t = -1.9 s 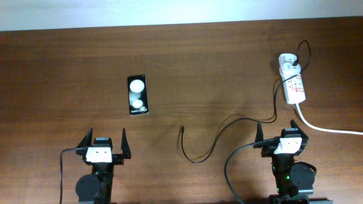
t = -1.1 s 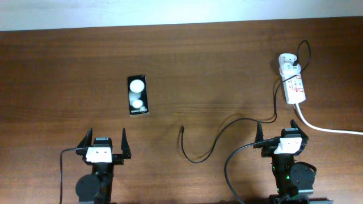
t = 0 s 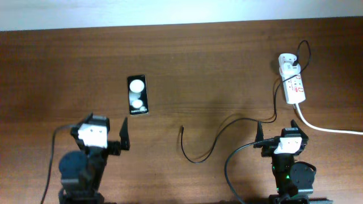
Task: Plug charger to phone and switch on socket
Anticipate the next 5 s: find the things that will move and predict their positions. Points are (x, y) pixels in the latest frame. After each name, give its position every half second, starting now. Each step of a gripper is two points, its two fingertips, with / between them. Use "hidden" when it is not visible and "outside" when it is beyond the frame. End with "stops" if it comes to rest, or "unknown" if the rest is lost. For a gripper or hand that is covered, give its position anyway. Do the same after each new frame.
robot's left gripper: (93, 116)/(125, 119) (106, 74)/(135, 77) (125, 73)/(152, 77) (123, 91)/(148, 88) (124, 93)/(148, 89) (128, 97)/(152, 94) (126, 97)/(150, 94) (127, 97)/(150, 93) (127, 97)/(150, 93) (129, 97)/(148, 94) (130, 97)/(147, 94)

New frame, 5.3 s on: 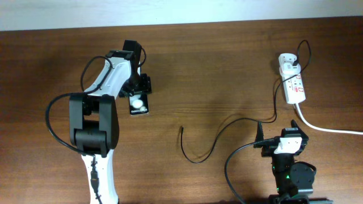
black smartphone: (138, 95) (137, 95) (172, 73) (176, 63) (175, 57) (176, 57) (174, 56) (174, 52) (176, 44) (186, 41) (188, 38)
robot's left gripper: (130, 97)/(147, 94) (129, 97)/(147, 95) (164, 77)/(176, 69) (174, 64)/(175, 43) (175, 64)/(175, 42) (175, 64)/(175, 42) (172, 65)/(175, 47) (171, 56)/(175, 41) (173, 50)/(177, 35) (183, 47)/(186, 30) (185, 46)/(189, 28)
robot's right gripper: (260, 122)/(291, 121) (260, 122)/(291, 121) (260, 122)/(291, 121) (260, 122)/(291, 121) (260, 122)/(291, 121) (260, 122)/(291, 121) (260, 122)/(291, 121) (261, 119)/(291, 118) (240, 83)/(265, 83) (207, 76)/(231, 65) (190, 59)/(214, 51)

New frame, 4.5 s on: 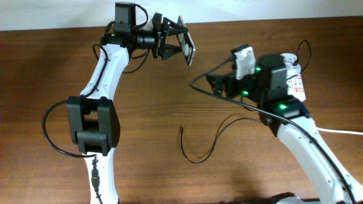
black smartphone: (186, 41) (188, 38) (204, 42) (211, 44) (211, 44) (215, 44) (218, 43) (210, 40) (202, 37) stops
robot's left gripper: (183, 47)/(186, 30) (185, 46)/(189, 28) (200, 51)/(206, 33) (207, 54)/(213, 36) (207, 53)/(212, 36) (205, 56)/(213, 32) (180, 41)/(183, 20) (190, 29)/(192, 3) (203, 30)/(206, 5) (202, 28)/(205, 4) (203, 20)/(204, 13)
robot's right gripper: (207, 76)/(231, 65) (190, 59)/(214, 51) (192, 55)/(216, 48) (198, 53)/(213, 49) (210, 49)/(211, 49) (216, 48)/(216, 48) (220, 47)/(220, 48) (202, 40)/(202, 41) (204, 38)/(204, 39) (201, 39)/(201, 39) (201, 39)/(201, 39)

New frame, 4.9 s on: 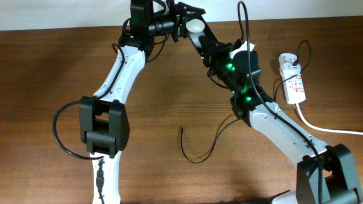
black smartphone: (200, 37) (201, 37) (179, 37) (145, 37) (121, 37) (121, 37) (121, 37) (121, 37) (121, 37) (119, 37) (122, 37)
black charger cable: (250, 119) (250, 119) (250, 119) (250, 119) (250, 119) (250, 119) (250, 119) (250, 119) (250, 119) (248, 115) (238, 98)
robot's left gripper: (203, 20)/(204, 12) (203, 17)/(204, 16) (185, 12)/(185, 11) (126, 18)/(126, 18) (126, 18)/(126, 18) (127, 18)/(127, 18) (127, 18)/(127, 18) (127, 18)/(127, 18) (127, 18)/(127, 18) (125, 18)/(125, 18) (122, 18)/(122, 17)
robot's right gripper: (201, 39)/(201, 39) (201, 37)/(201, 38) (201, 33)/(201, 56) (185, 107)/(205, 113) (180, 131)/(206, 130) (172, 129)/(198, 130) (174, 134)/(197, 134) (181, 133)/(190, 134) (185, 133)/(186, 133) (172, 132)/(172, 132) (158, 102)/(158, 102)

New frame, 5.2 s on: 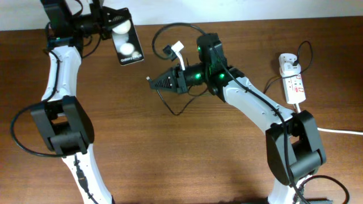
black smartphone: (125, 37) (129, 28) (131, 28) stops
black charger cable: (234, 91) (231, 83) stops
robot's left gripper: (130, 17)/(130, 17) (131, 6)/(131, 5) (133, 4)/(133, 4) (137, 7)/(137, 7) (137, 6)/(136, 6) (137, 5)/(137, 5) (134, 2)/(134, 1) (132, 2)/(132, 2) (134, 4)/(134, 3) stops
robot's right gripper: (152, 86)/(152, 86) (148, 63)/(148, 63) (143, 66)/(143, 66) (143, 65)/(143, 65) (143, 63)/(143, 63) (145, 59)/(145, 59) stops

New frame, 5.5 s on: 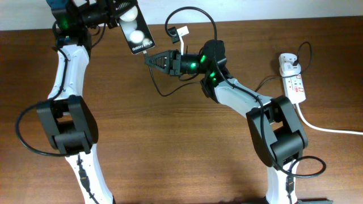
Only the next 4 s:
black smartphone: (133, 27) (133, 29) (135, 31) (137, 33) (140, 36) (146, 48) (161, 92) (169, 94) (178, 95)
black charger cable: (230, 81) (229, 83) (229, 84) (230, 88) (232, 95) (234, 102) (234, 109) (241, 110) (247, 111)
robot's left gripper: (137, 3)/(137, 3) (137, 4)/(137, 3) (142, 8)/(142, 8) (151, 14)/(151, 14) (132, 13)/(132, 13) (157, 34)/(157, 34) (166, 78)/(166, 78) (169, 84)/(169, 83) (183, 81)/(183, 81)
robot's right gripper: (146, 60)/(146, 60) (146, 60)/(146, 60) (145, 64)/(145, 64) (145, 58)/(148, 59) (196, 46)/(200, 53) (226, 68)/(247, 73) (212, 84)/(237, 82) stops

